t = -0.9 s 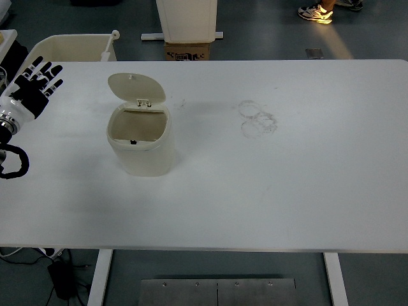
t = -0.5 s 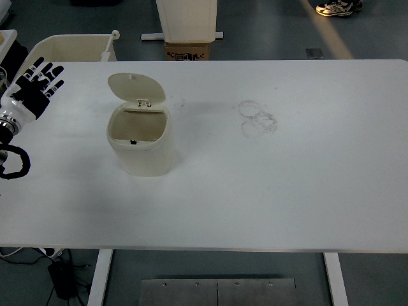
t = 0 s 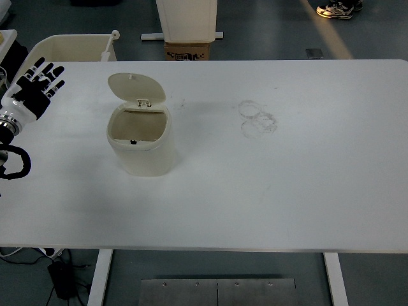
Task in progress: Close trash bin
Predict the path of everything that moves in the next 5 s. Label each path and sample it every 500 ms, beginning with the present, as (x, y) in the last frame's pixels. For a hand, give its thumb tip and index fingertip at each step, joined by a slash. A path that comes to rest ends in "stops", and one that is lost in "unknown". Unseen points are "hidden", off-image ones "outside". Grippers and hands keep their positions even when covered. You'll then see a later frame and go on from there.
cream trash bin lid: (136, 89) (136, 89) (136, 89) (136, 89) (136, 89) (136, 89) (136, 89) (136, 89) (136, 89) (136, 90) (137, 99)
black and white robot hand: (62, 68)/(43, 59) (67, 71)/(48, 62) (66, 70)/(48, 61) outside outside (177, 27)/(161, 6) (184, 54)/(180, 14) (173, 89)/(185, 38) (144, 100)/(161, 50) (131, 112)/(149, 64) (130, 129)/(150, 84)

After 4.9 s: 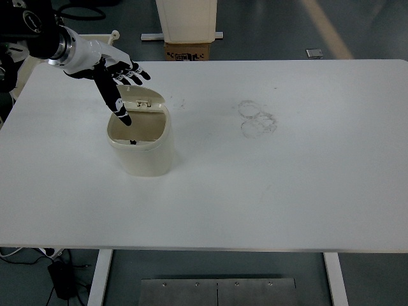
cream trash bin lid: (136, 96) (137, 110) (137, 116) (138, 120) stops
black and white robot hand: (129, 124)/(149, 78) (131, 147)/(155, 103) (132, 155)/(156, 112) (131, 162)/(156, 121) (131, 167)/(155, 125) (130, 167)/(154, 126) (133, 164)/(156, 122) (149, 134)/(173, 88) outside outside outside

